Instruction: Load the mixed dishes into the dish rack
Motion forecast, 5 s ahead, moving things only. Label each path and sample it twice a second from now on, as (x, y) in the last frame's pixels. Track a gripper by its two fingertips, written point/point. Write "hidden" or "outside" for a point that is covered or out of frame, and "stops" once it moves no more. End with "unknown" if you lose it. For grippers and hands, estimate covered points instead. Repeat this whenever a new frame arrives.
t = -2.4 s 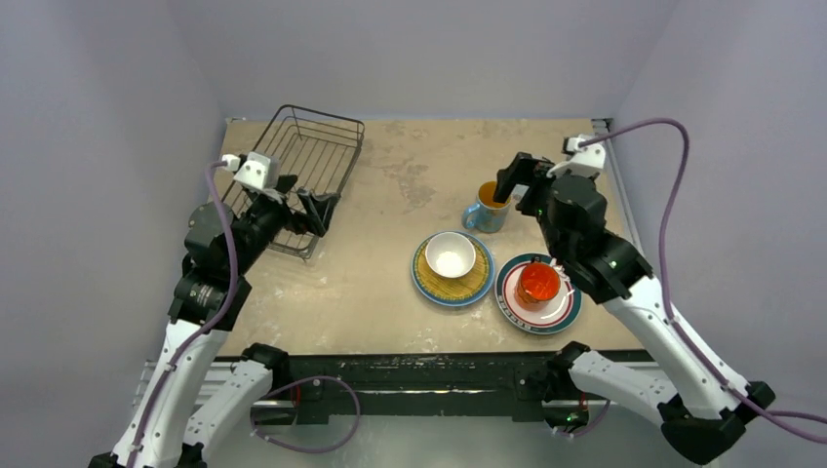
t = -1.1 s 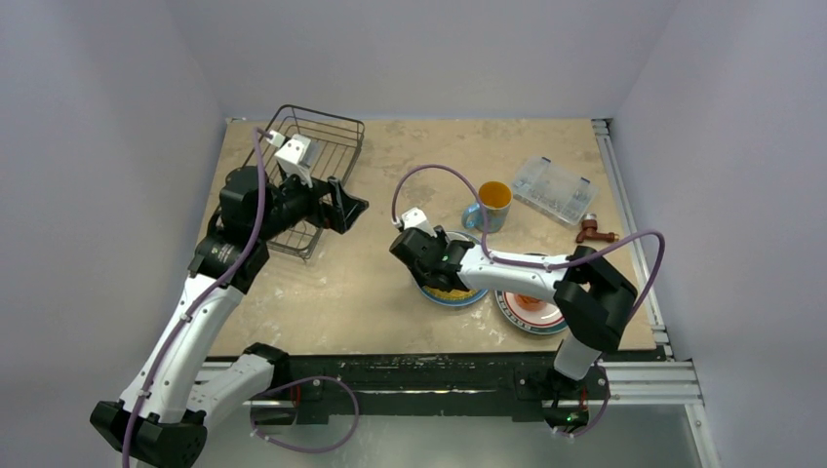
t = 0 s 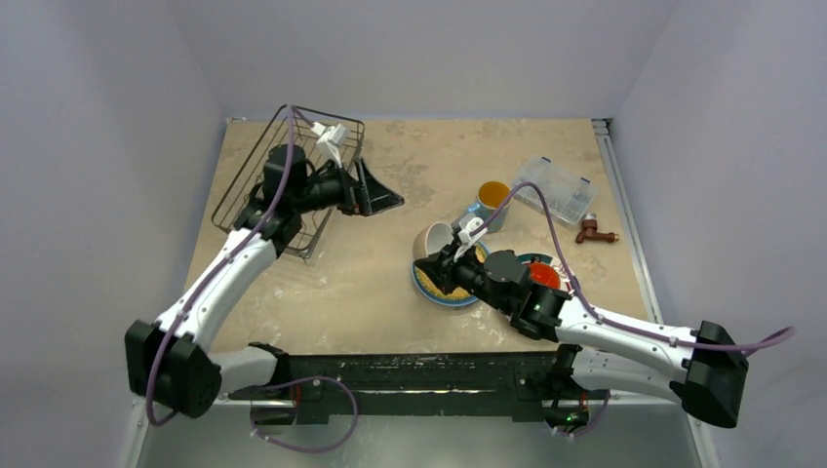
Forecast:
white and beige bowl: (434, 242) (434, 241) (434, 241) (434, 240) (432, 240) (431, 239) (430, 243) (423, 244) (395, 229) hidden hidden
robot's left gripper: (384, 198)/(403, 200) (420, 247)/(437, 241) (426, 254)/(442, 250) (422, 254)/(438, 251) (418, 255)/(435, 253) (418, 253)/(435, 252) (420, 257)/(437, 257) (417, 260)/(435, 260) (370, 226)/(394, 229) (320, 203)/(348, 203) (300, 163)/(329, 167)
robot's right gripper: (418, 259)/(420, 257) (422, 258)/(424, 256) (422, 259)/(424, 257) (417, 258)/(419, 256) (413, 259)/(415, 257) (409, 263)/(417, 257) (403, 265)/(435, 243) (405, 259)/(438, 237) (425, 255)/(460, 236) (442, 260)/(477, 244) (449, 262)/(485, 245)

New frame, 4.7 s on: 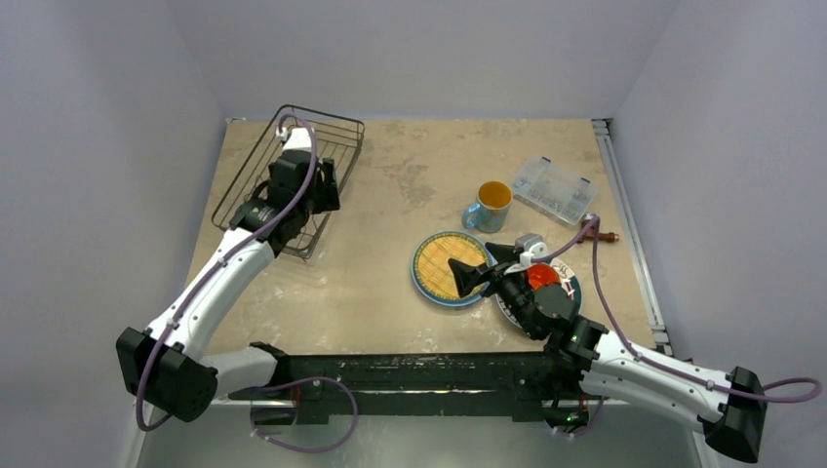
robot's left gripper: (301, 193)/(331, 191) (294, 145)/(321, 153) (293, 135)/(315, 147) (284, 137)/(303, 150) (286, 137)/(304, 150) (285, 142)/(311, 161) (291, 149)/(322, 165) (300, 142)/(337, 144) (306, 174)/(319, 167) (297, 155)/(309, 148) (298, 162)/(323, 142)
robot's right gripper: (449, 259)/(485, 243) (445, 266)/(480, 247) (441, 268)/(476, 248) stops

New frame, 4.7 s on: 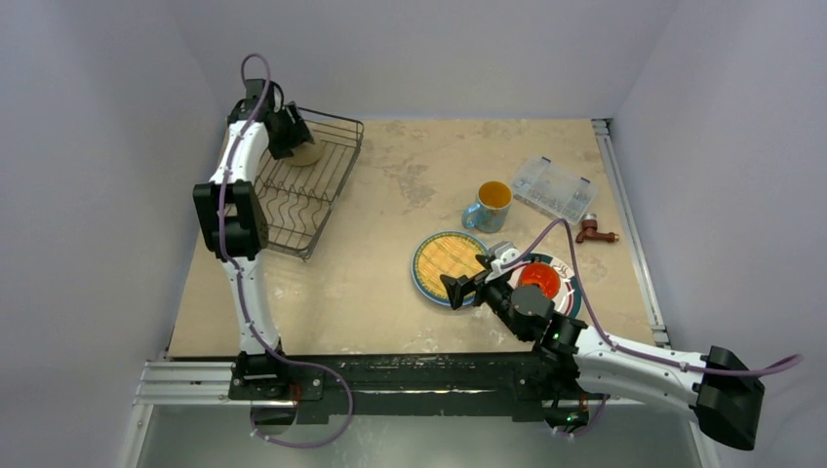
blue patterned mug: (490, 207) (490, 207) (490, 207) (490, 207) (490, 207) (481, 204) (475, 203) (473, 204) (491, 195) (496, 188) (486, 188)
robot's left gripper: (295, 153)/(314, 142) (355, 141)/(385, 133) (375, 169)/(411, 193) (359, 160)/(399, 183) (336, 151)/(375, 160) (345, 157)/(378, 160) (362, 159)/(391, 160) (418, 174)/(426, 162) (448, 188)/(448, 171) (466, 207)/(467, 191) (467, 206)/(467, 201)
robot's right gripper: (441, 275)/(476, 255) (438, 273)/(473, 254) (447, 263)/(484, 252) (489, 201)/(527, 212) (491, 190)/(521, 204) (495, 198)/(501, 201) (495, 202)/(498, 203) (489, 209)/(490, 210) (516, 194)/(516, 195) (507, 190)/(506, 192) (494, 191)/(493, 193)

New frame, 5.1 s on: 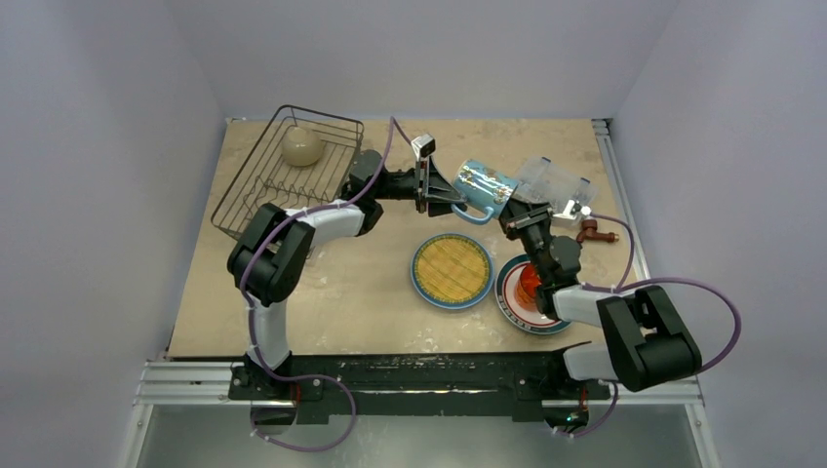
blue patterned mug: (483, 189) (478, 186) (479, 187) (446, 168) (394, 140) (321, 156) (328, 140) (332, 152) stops
robot's left gripper: (467, 207)/(467, 200) (466, 207)/(466, 203) (466, 206)/(466, 202) (440, 180)/(440, 177) (387, 156)/(391, 155) (312, 172)/(319, 172) (321, 148)/(327, 148) (329, 165)/(334, 164) (333, 159)/(339, 159) (322, 160)/(349, 156) (309, 159)/(341, 145)
robot's right gripper: (492, 192)/(492, 193) (490, 187)/(490, 189) (483, 185)/(495, 198) (486, 201)/(505, 212) (506, 214)/(535, 223) (507, 220)/(538, 229) (512, 214)/(545, 224) (510, 209)/(543, 220) (509, 209)/(543, 220) (505, 206)/(538, 216) (497, 211)/(529, 219)

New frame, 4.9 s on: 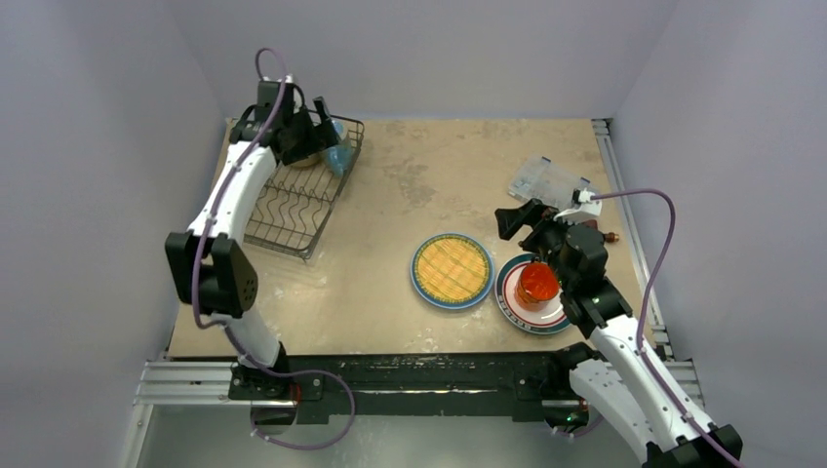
orange mug: (538, 284) (538, 284) (538, 284) (535, 278) (526, 251) (479, 221) (459, 214) (449, 212) (445, 212) (439, 217) (433, 221)
robot's left gripper: (309, 155)/(341, 141) (339, 176)/(366, 165) (356, 185)/(382, 177) (376, 194)/(399, 186) (385, 198)/(407, 192) (424, 208)/(435, 211) (435, 210)/(445, 220) (421, 210)/(441, 222) (426, 204)/(441, 211) (415, 206)/(437, 217) (427, 208)/(441, 219)
robot's right gripper: (498, 210)/(530, 218) (500, 218)/(535, 227) (507, 238)/(543, 256) (516, 274)/(527, 278) (521, 256)/(524, 258) (467, 208)/(468, 209) (456, 203)/(454, 204) (443, 207)/(441, 209) (442, 200)/(440, 202) (435, 208)/(433, 211) (433, 207)/(431, 209)

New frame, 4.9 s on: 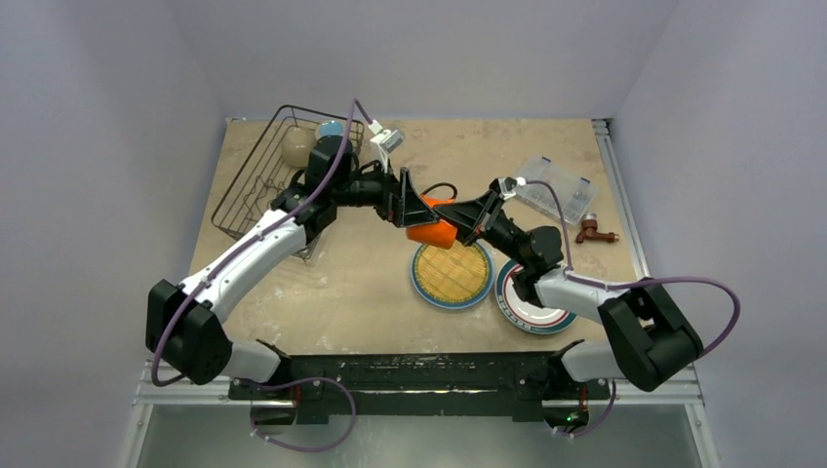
orange mug: (433, 220) (436, 224) (440, 227) (442, 227) (436, 219) (404, 204) (340, 190) (303, 169) (300, 160) (307, 167) (310, 168)
robot's left gripper: (424, 207)/(440, 219) (439, 217)/(446, 229) (445, 223)/(450, 234) (450, 222)/(452, 233) (442, 218)/(444, 224) (400, 205)/(420, 205) (323, 190)/(360, 189) (283, 178)/(316, 159) (288, 172)/(308, 145) (297, 181)/(313, 154) (299, 181)/(315, 155)
robot's right gripper: (432, 207)/(430, 209) (433, 210)/(431, 212) (443, 216)/(441, 218) (448, 217)/(446, 218) (461, 216)/(443, 217) (434, 208)/(451, 220) (456, 243)/(491, 250) (469, 258)/(506, 258) stops

